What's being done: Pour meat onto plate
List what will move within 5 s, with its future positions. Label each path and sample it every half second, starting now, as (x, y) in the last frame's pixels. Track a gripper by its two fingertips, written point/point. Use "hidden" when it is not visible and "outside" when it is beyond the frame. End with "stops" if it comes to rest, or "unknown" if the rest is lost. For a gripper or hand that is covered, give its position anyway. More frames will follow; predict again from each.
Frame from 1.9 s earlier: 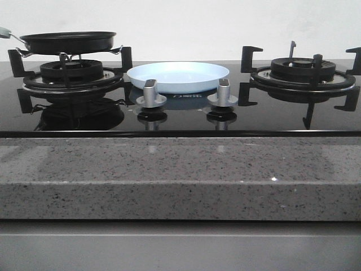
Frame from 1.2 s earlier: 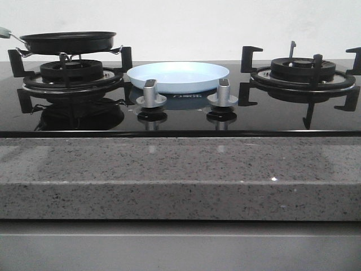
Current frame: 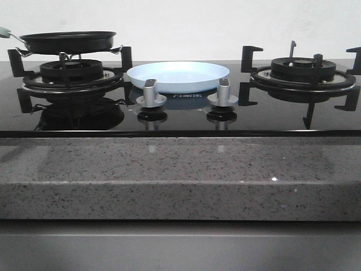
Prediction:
light blue plate: (178, 77) (178, 77) (178, 77) (178, 77) (178, 77) (178, 77) (179, 77) (179, 78) (177, 57) (180, 26) (192, 60)
robot's right gripper: outside outside outside outside (258, 33)/(288, 37) (225, 55)/(249, 61) (213, 70)/(233, 75) (220, 74)/(224, 75) (219, 47)/(220, 48) (230, 8)/(231, 8) (249, 61)/(251, 62)

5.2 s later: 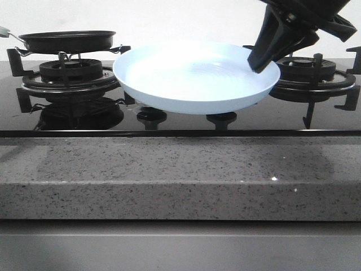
black frying pan: (67, 42) (67, 42) (67, 42) (67, 42) (67, 42) (67, 38) (86, 8) (140, 0) (167, 3) (180, 3) (168, 3)
brown meat slices: hidden hidden hidden hidden hidden (68, 34) (99, 8) (151, 3) (170, 14) (206, 75) (208, 84)
robot's left gripper: outside outside outside outside outside/(3, 20) outside/(2, 20) outside outside outside outside outside

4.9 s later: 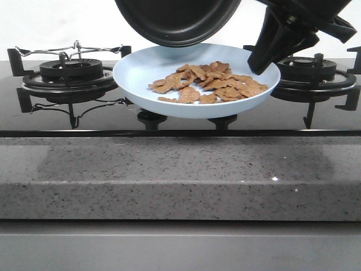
light blue plate: (196, 81) (196, 81) (196, 81) (197, 81) (197, 82) (197, 82) (197, 82) (194, 72) (183, 39) (177, 42) (178, 62)
black frying pan: (176, 3) (111, 0) (66, 11) (63, 27) (71, 40) stops
brown meat slices: (208, 84) (208, 84) (208, 84) (208, 85) (209, 85) (209, 85) (209, 85) (206, 75) (193, 42) (185, 44) (185, 63)
robot's left gripper: outside outside outside outside (0, 40)/(8, 20) outside outside outside outside outside outside
robot's right gripper: (249, 63)/(251, 64) (249, 63)/(251, 64) (249, 63)/(251, 64) (249, 64)/(251, 65) (249, 64)/(251, 65) (249, 64)/(251, 65) (249, 64)/(251, 65) (249, 64)/(251, 65) (233, 19)/(235, 20) (218, 36)/(219, 36) (219, 61)/(220, 61)

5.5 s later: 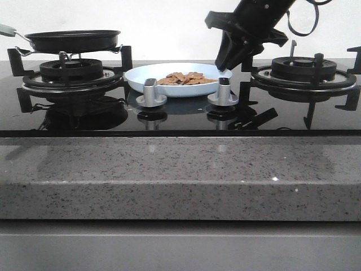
robot's right gripper: (215, 63)/(224, 65) outside/(241, 4) outside outside outside outside stops

